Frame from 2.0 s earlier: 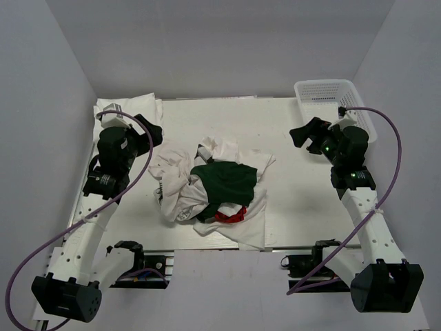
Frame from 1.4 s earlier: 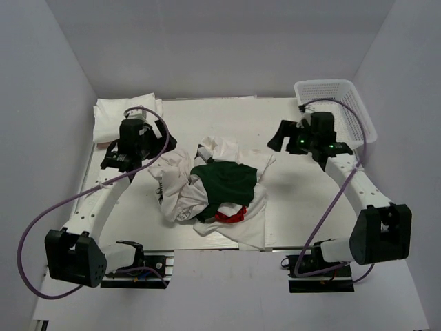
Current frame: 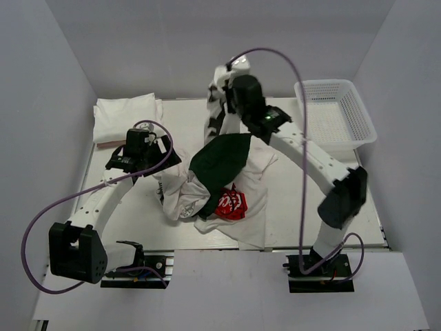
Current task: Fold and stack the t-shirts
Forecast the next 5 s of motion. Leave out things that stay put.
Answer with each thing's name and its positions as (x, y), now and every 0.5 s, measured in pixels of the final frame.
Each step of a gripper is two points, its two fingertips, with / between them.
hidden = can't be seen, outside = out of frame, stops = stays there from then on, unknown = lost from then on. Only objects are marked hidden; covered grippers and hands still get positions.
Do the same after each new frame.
white t-shirt with black print: (222, 121) (285, 73) (347, 77) (329, 120) stops
green and white t-shirt: (201, 175) (203, 183) (203, 183) (203, 183) (203, 183) (203, 185) (208, 161) (298, 97) (331, 91) (348, 87) (361, 84)
robot's left gripper: (161, 168)/(180, 160) (163, 172)/(182, 163) (163, 176)/(182, 167) (162, 168)/(181, 160) (157, 165)/(177, 156) (155, 168)/(175, 160) (154, 170)/(174, 161) (155, 171)/(175, 162) (159, 172)/(178, 164) (168, 168)/(186, 159) (165, 159)/(184, 151)
robot's right gripper: (231, 95)/(232, 95) (311, 14)/(313, 15) (365, 34)/(367, 35) (315, 92)/(337, 93) (223, 148)/(238, 136) (195, 188)/(202, 178) (223, 124)/(223, 124) (332, 27)/(332, 27) (397, 17)/(397, 17) outside (400, 6)/(400, 6)

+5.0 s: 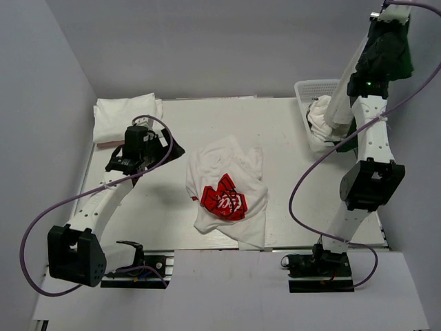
green and white t-shirt: (362, 84) (340, 98) (330, 111) (330, 114) (331, 113) (331, 113) (331, 113) (331, 113) (331, 113) (331, 113) hidden
white t-shirt with red Coca-Cola print: (228, 191) (228, 191) (228, 191) (228, 191) (228, 191) (228, 191) (229, 191) (225, 133) (241, 122) (237, 132) (238, 159)
robot's left gripper: (165, 159)/(184, 151) (160, 165)/(179, 156) (155, 162)/(175, 153) (158, 165)/(179, 157) (181, 167)/(201, 164) (186, 168)/(199, 166) (192, 166)/(192, 166) (150, 116)/(150, 116) (132, 97)/(132, 97) (100, 83)/(100, 83) (133, 72)/(133, 72)
robot's right gripper: (399, 6)/(399, 6) (373, 41)/(373, 41) (325, 105)/(340, 112) (330, 86)/(352, 95) (266, 134)/(287, 135) (250, 150)/(269, 150) (261, 150)/(261, 150) (324, 93)/(324, 93) (371, 68)/(371, 68) (426, 70)/(426, 70) (369, 70)/(369, 70)

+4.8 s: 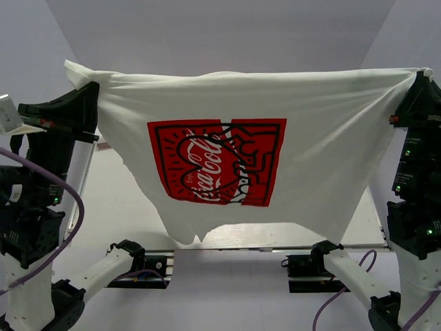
white t-shirt with red Coca-Cola print: (247, 146) (228, 173) (222, 183) (222, 181) (230, 182) (240, 183) (241, 182) (241, 184) (240, 186) (240, 186) (235, 183)
robot's left gripper: (94, 77)/(94, 77) (174, 101)/(175, 101) (170, 119)/(191, 116) (155, 158)/(177, 151) (144, 164)/(165, 153) (151, 169)/(171, 160) (170, 173)/(185, 172) (163, 183)/(163, 183) (150, 180)/(169, 172) (186, 149)/(207, 145) (185, 144)/(204, 142)
robot's right gripper: (423, 69)/(423, 69) (322, 96)/(322, 96) (289, 117)/(311, 119) (260, 145)/(281, 145) (252, 169)/(272, 170) (281, 166)/(301, 171) (281, 168)/(301, 171) (281, 168)/(301, 171) (280, 169)/(300, 172) (277, 158)/(298, 160) (264, 156)/(283, 156)

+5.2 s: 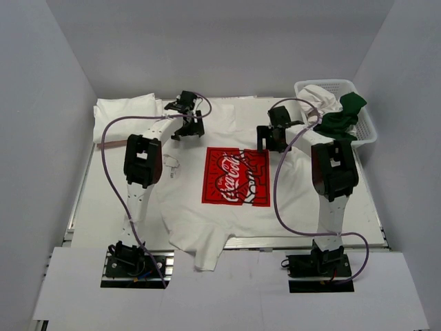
white t-shirt with red Coca-Cola print: (233, 181) (228, 165) (226, 158) stops
robot's left gripper: (179, 139)/(198, 136) (168, 122)/(185, 117) (172, 118)/(190, 114) (187, 177)/(207, 172) (198, 213)/(218, 211) (170, 246)/(194, 242) (176, 234)/(195, 231) (193, 217)/(193, 217) (192, 205)/(197, 205) (175, 197)/(198, 198) (175, 216)/(199, 214)
robot's right gripper: (260, 152)/(279, 151) (247, 129)/(264, 127) (248, 119)/(266, 114) (265, 162)/(286, 164) (271, 173)/(291, 177) (274, 174)/(293, 179) (273, 174)/(292, 179) (275, 175)/(295, 180) stops

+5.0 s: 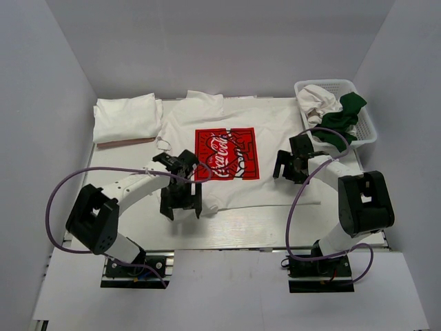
white t-shirt with red Coca-Cola print: (227, 156) (227, 156) (227, 155) (227, 156) (224, 163) (224, 163) (227, 157) (229, 148) stops
robot's left gripper: (175, 219)/(198, 217) (180, 221)/(202, 218) (182, 206)/(194, 205) (184, 210)/(185, 210) (157, 246)/(181, 244) (176, 194)/(201, 192) (173, 185)/(194, 184) (175, 158)/(195, 157) (164, 158)/(186, 156) (167, 211)/(187, 203) (173, 207)/(188, 202)
robot's right gripper: (276, 177)/(295, 182) (275, 175)/(295, 180) (275, 175)/(295, 179) (275, 175)/(295, 179) (276, 174)/(295, 178) (275, 165)/(294, 168) (274, 171)/(293, 174) (275, 156)/(294, 158) (261, 142)/(281, 142) (258, 149)/(278, 149) (264, 149)/(284, 149)

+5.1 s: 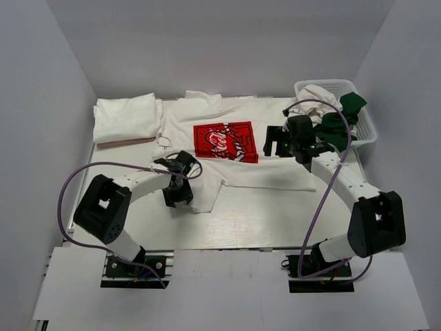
white t-shirt with red Coca-Cola print: (229, 146) (227, 150) (226, 157) (225, 159) (225, 158) (225, 155) stops
robot's left gripper: (175, 206)/(187, 203) (177, 219)/(177, 219) (169, 243)/(174, 243) (172, 204)/(197, 202) (164, 166)/(184, 162) (164, 150)/(183, 147) (165, 146)/(185, 144) (163, 207)/(183, 197) (165, 239)/(183, 227) (175, 233)/(175, 233) (176, 219)/(176, 219)
robot's right gripper: (265, 148)/(285, 148) (269, 150)/(290, 150) (270, 153)/(291, 153) (270, 156)/(291, 156) (279, 167)/(299, 171) (278, 163)/(298, 166) (280, 154)/(299, 158) (288, 149)/(307, 158) (293, 147)/(311, 157) (300, 153)/(318, 165) (305, 170)/(323, 183)

